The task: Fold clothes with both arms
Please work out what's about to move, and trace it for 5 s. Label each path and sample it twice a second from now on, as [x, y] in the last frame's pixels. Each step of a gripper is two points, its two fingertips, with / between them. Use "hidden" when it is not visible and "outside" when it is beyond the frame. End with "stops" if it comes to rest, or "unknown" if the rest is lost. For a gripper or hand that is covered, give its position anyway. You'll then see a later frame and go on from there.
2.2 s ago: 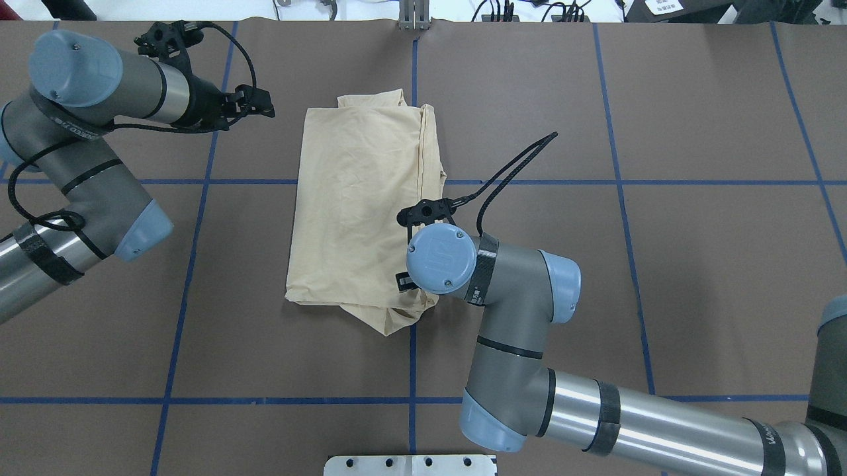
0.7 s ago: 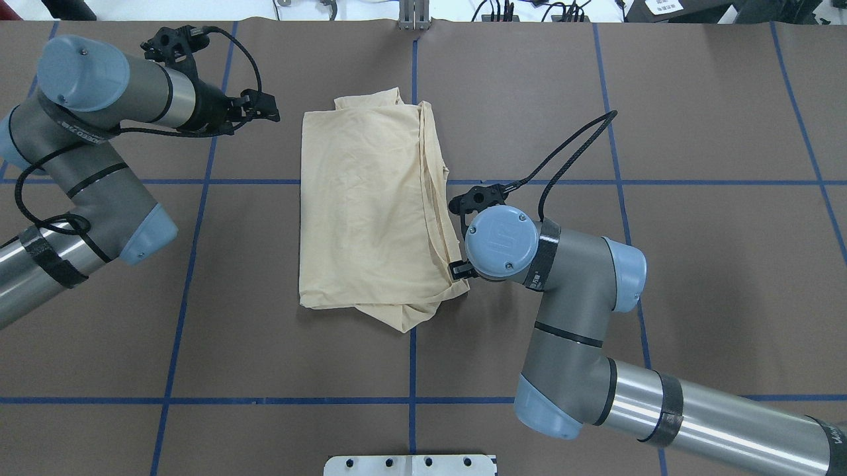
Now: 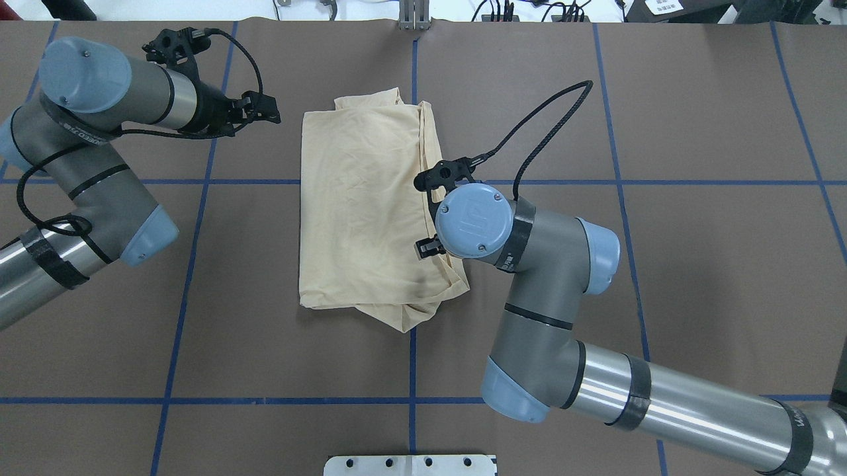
robot's right gripper: [438, 249]/[485, 231] [409, 214]/[452, 196] [413, 210]/[455, 191] [419, 209]/[460, 190] [423, 211]/[464, 193] [429, 206]/[462, 192] [437, 198]/[459, 189] [441, 195]/[463, 186] [461, 191]/[483, 181] [486, 172]/[509, 161] [462, 154]/[489, 143]

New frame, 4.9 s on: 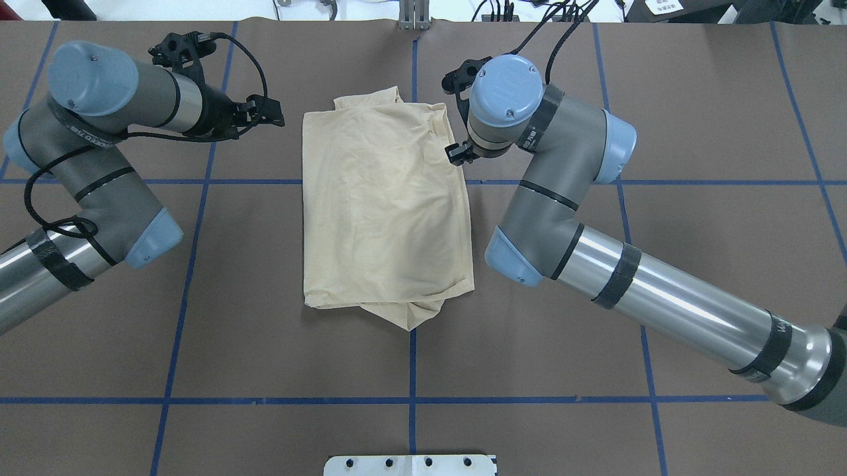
robot's left gripper: [240, 133]/[282, 122] [242, 129]/[284, 119] [245, 127]/[287, 116] [246, 131]/[288, 120] [263, 149]/[304, 140] stops
robot's right gripper: [470, 159]/[497, 147] [435, 140]/[464, 128] [422, 162]/[458, 154] [426, 209]/[477, 208] [407, 223]/[453, 243] [406, 251]/[445, 281] [411, 266]/[448, 298] [412, 270]/[450, 302] [413, 273]/[451, 304] [416, 275]/[453, 306] [417, 282]/[451, 310]

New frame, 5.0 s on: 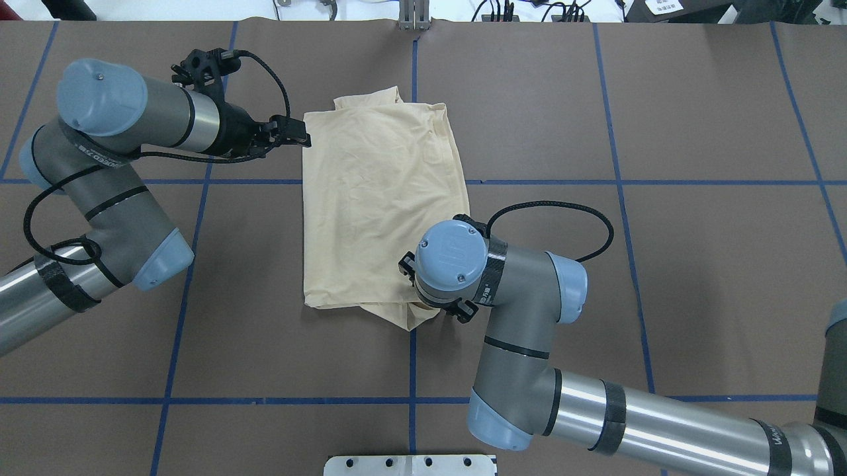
robot's left gripper: [267, 151]/[309, 141] [267, 152]/[309, 142] [267, 152]/[309, 142] [267, 152]/[309, 142] [271, 155]/[313, 144] [295, 207]/[336, 191] [312, 285]/[351, 260] [307, 307]/[344, 283] [313, 315]/[346, 295] [324, 311]/[340, 302] [335, 306]/[336, 305]
robot's right gripper: [418, 282]/[451, 310] [421, 286]/[446, 307] [421, 286]/[445, 305] [432, 291]/[433, 292] [431, 286]/[432, 288] [440, 284]/[441, 285] [441, 284]/[443, 285] stops

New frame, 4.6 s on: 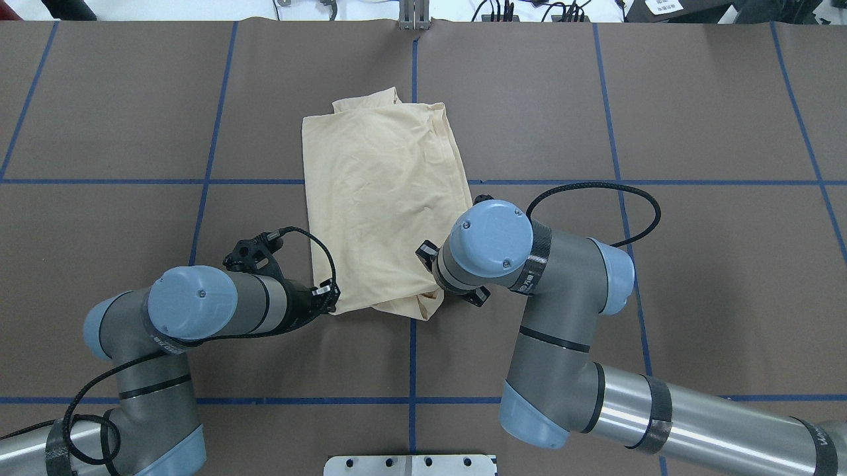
cream shirt: [388, 208] [393, 218] [399, 234] [404, 253] [409, 269] [406, 248] [404, 227] [401, 206] stops
robot's left gripper: [329, 308]/[336, 304] [336, 306]/[337, 305] [353, 345]/[354, 344] [358, 378]/[359, 378] [354, 345]/[355, 345] [339, 256]/[340, 256] [325, 184]/[326, 183] [326, 161]/[327, 161] [327, 160]/[329, 159] [311, 166]/[341, 149] [273, 156]/[313, 135]
robot's right gripper: [443, 281]/[444, 283] [449, 288]/[450, 289] [443, 339]/[444, 341] [460, 380]/[461, 381] [466, 336]/[467, 337] [458, 264]/[460, 265] [452, 186]/[453, 187] [439, 145]/[440, 146] [439, 145]/[440, 147] [426, 129]/[449, 156] [431, 106]/[466, 139]

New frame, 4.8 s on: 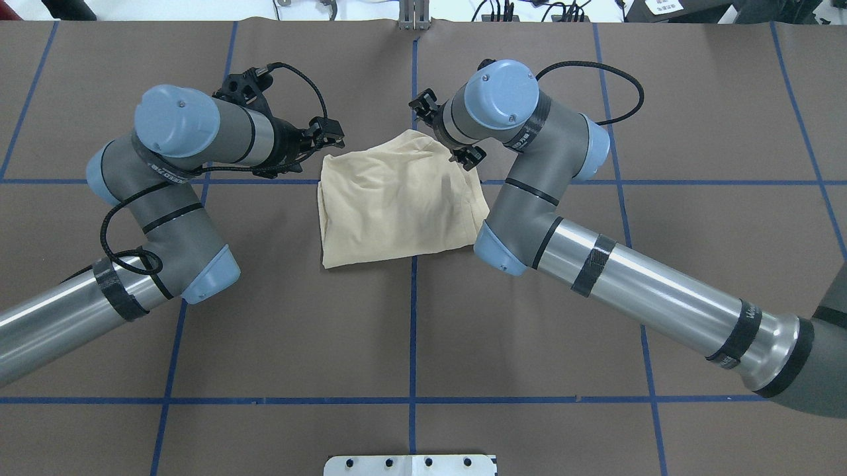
robot's left gripper: [300, 165]/[339, 143] [230, 136]/[271, 119] [171, 94]/[215, 79] [135, 84]/[180, 68] [108, 99]/[152, 84] [59, 95]/[110, 94] outside/[7, 89] outside outside outside outside
robot's right gripper: [421, 120]/[453, 155] [464, 88]/[504, 115] [562, 35]/[608, 60] [645, 61]/[695, 73] [733, 76]/[784, 76] [815, 119]/outside [834, 141]/outside [837, 151]/outside [832, 168]/outside outside outside

